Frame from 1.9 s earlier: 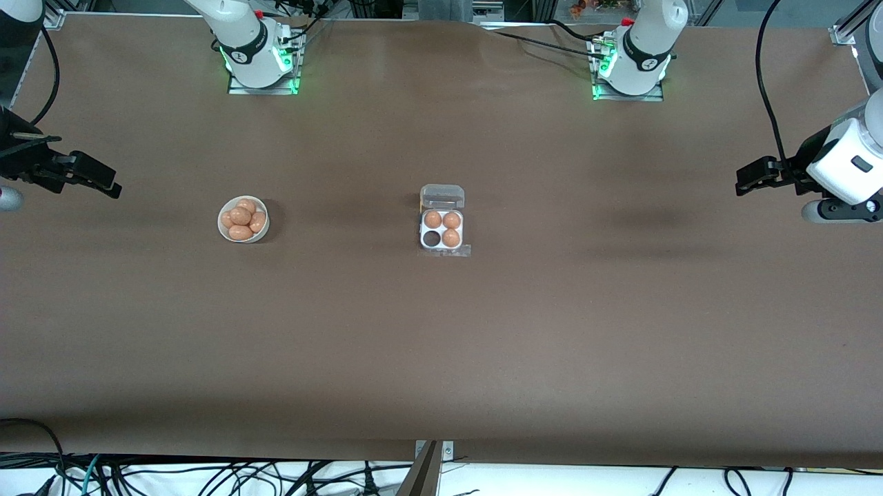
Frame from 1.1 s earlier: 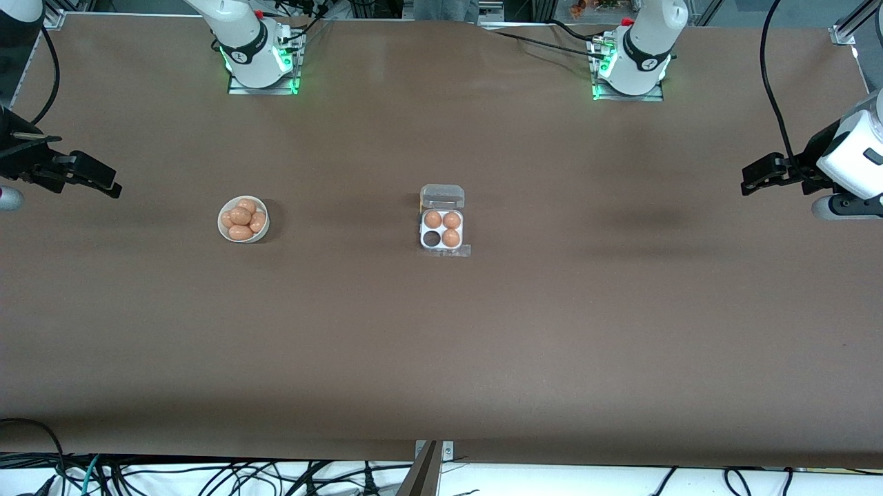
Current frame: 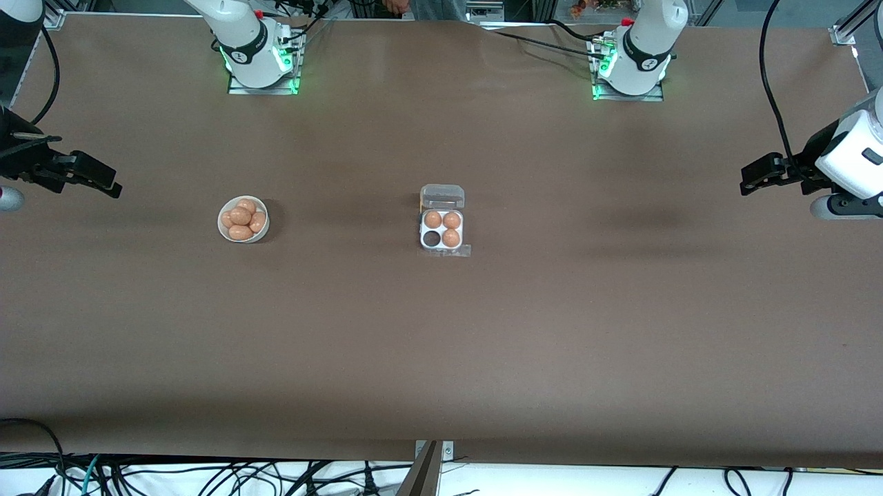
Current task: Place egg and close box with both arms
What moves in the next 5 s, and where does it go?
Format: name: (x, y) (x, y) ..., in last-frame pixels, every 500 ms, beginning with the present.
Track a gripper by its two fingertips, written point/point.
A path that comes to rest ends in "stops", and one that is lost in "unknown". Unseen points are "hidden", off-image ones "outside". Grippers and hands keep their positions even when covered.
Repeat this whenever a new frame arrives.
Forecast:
robot's right gripper: (65, 188)/(117, 193) (65, 188)/(118, 193) (68, 188)/(120, 193) (151, 217)/(195, 218) (201, 224)/(239, 225) (216, 216)/(252, 217) (221, 217)/(256, 217) (227, 218)/(255, 218) stops

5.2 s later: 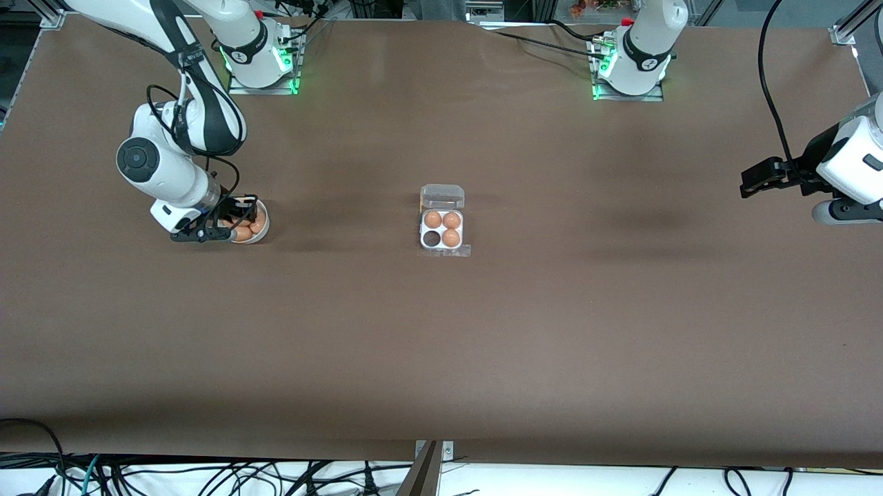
brown egg: (240, 218) (233, 222) (245, 226) (300, 231) (387, 235) (415, 238) (430, 238) stops
robot's left gripper: (745, 192)/(800, 189) (744, 192)/(800, 189) (744, 192)/(800, 189) (744, 192)/(799, 189) (743, 192)/(798, 189) (743, 192)/(799, 189) (739, 194)/(794, 192) (733, 195)/(788, 194) (708, 192)/(763, 194) (621, 182)/(670, 187) (549, 163)/(573, 165)
robot's right gripper: (233, 220)/(251, 219) (230, 222)/(248, 221) (236, 224)/(255, 222) (291, 229)/(310, 230) (375, 231)/(393, 235) (415, 228)/(433, 233) (421, 225)/(439, 230) (424, 231)/(442, 236) (420, 231)/(444, 238) (408, 241)/(443, 250) (351, 266)/(389, 273)

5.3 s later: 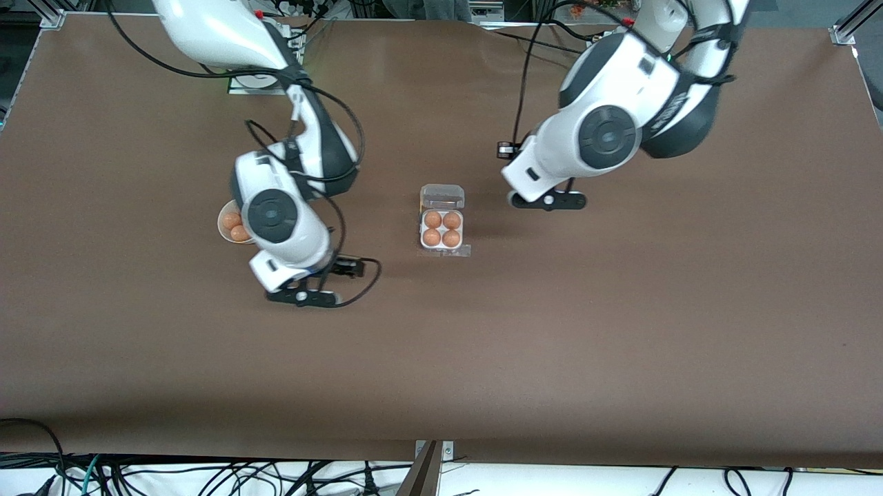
robot's left gripper: (514, 152)/(526, 153) (488, 150)/(495, 150) (465, 150)/(473, 150) (449, 168)/(457, 168) (443, 197)/(452, 197) (483, 249)/(514, 243) (549, 279)/(592, 269) (626, 302)/(669, 288) (755, 264)/(809, 259) (752, 214)/(809, 213) (748, 197)/(804, 196)
robot's right gripper: (308, 269)/(349, 274) (208, 268)/(252, 273) (80, 192)/(128, 198) (49, 163)/(101, 170) (59, 180)/(110, 187) stops

